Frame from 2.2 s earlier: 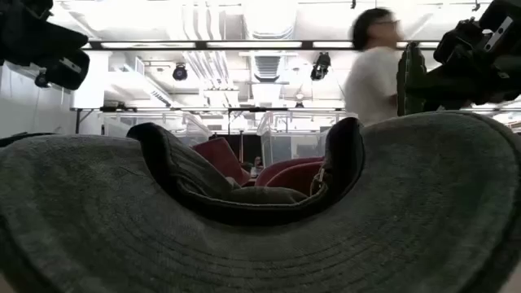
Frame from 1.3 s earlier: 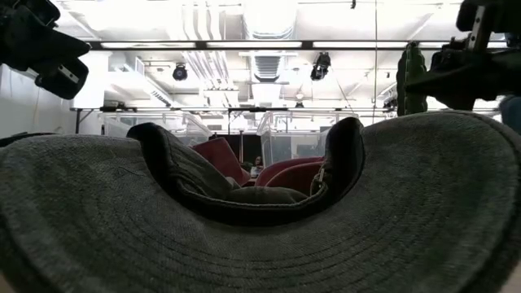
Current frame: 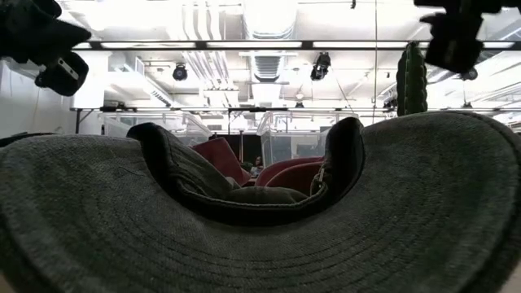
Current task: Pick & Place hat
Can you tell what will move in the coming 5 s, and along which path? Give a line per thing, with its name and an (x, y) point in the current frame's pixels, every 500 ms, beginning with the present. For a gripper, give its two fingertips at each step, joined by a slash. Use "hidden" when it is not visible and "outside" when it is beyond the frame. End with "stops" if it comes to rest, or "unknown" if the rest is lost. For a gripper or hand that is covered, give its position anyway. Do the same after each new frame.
pink baseball cap: hidden hidden hidden hidden hidden hidden hidden (506, 29) (419, 0) (351, 4) (283, 9)
robot's left gripper: (82, 20)/(82, 20) outside outside outside outside outside outside outside (112, 13)/outside (121, 11)/outside (129, 12)/outside
robot's right gripper: outside/(424, 19) outside/(422, 19) outside/(481, 81) outside outside outside outside (511, 17)/(510, 18) outside outside (242, 5)/(242, 6)

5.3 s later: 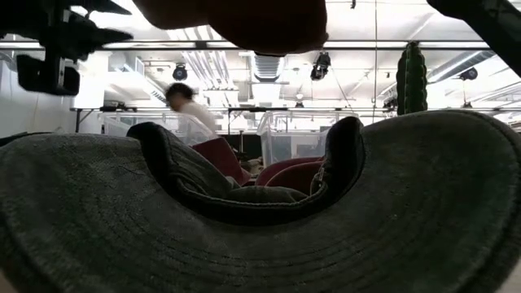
pink baseball cap: (243, 11) (234, 11) (230, 10) (222, 18) (207, 38) (197, 13) hidden hidden hidden hidden hidden
robot's left gripper: (129, 14)/outside outside outside (154, 3)/(154, 2) (146, 22)/(147, 21) outside outside outside outside stops
robot's right gripper: (234, 12)/(234, 13) (228, 9)/(228, 10) (224, 0)/(224, 1) outside outside outside outside outside outside outside outside

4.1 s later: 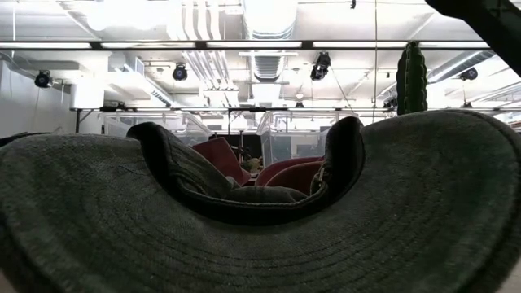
pink baseball cap: hidden hidden hidden (231, 11) (253, 39) (276, 66) (292, 91) (305, 113) (304, 132) (300, 162) (300, 168)
robot's right gripper: outside outside outside outside (272, 12)/(273, 12) (300, 61)/(300, 61) (312, 87)/(312, 87) (326, 107)/(327, 107) (316, 108)/(324, 113) (302, 75)/(317, 87) (283, 22)/(295, 44)

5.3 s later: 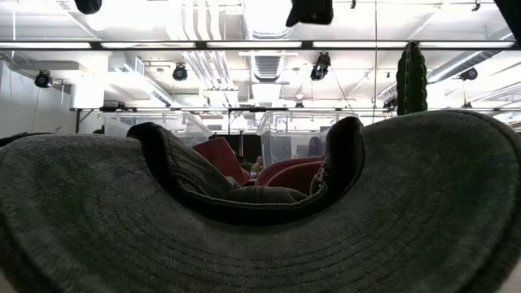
red baseball cap: (311, 184) (311, 184) (311, 184) (311, 184) (313, 186) (312, 117) (311, 49) (304, 16) (299, 15) (294, 20) (281, 20)
robot's right gripper: outside/(288, 24) (321, 47)/(314, 58) (325, 121)/(315, 123) (334, 172)/(326, 164) (342, 183)/(340, 181) (354, 106)/(353, 106) outside outside outside outside outside

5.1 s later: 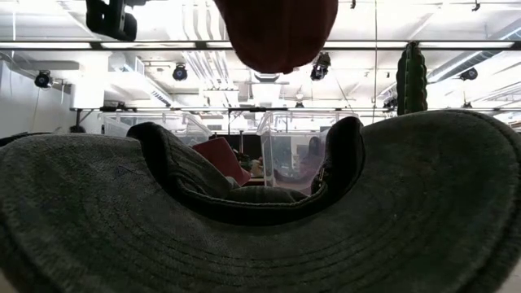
red baseball cap: (278, 20) (289, 16) (275, 5) hidden hidden hidden hidden hidden hidden hidden hidden

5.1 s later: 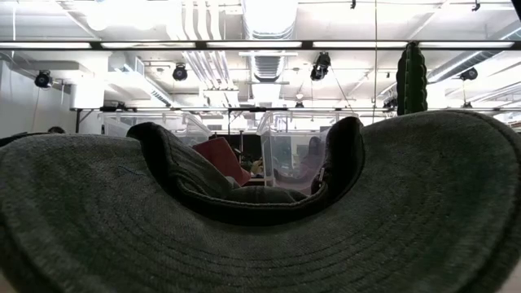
red baseball cap: hidden hidden (280, 32) (294, 80) (295, 112) (298, 130) (303, 152) stops
robot's left gripper: outside outside outside outside outside outside outside outside (125, 3)/outside outside outside
robot's right gripper: outside outside (312, 25)/(313, 25) (320, 69)/(321, 69) (318, 98)/(318, 98) (319, 102)/(328, 104) (306, 75)/(327, 83) (266, 17)/(288, 37) (205, 23)/(235, 49) (122, 75)/(159, 102) (136, 127)/(167, 148)

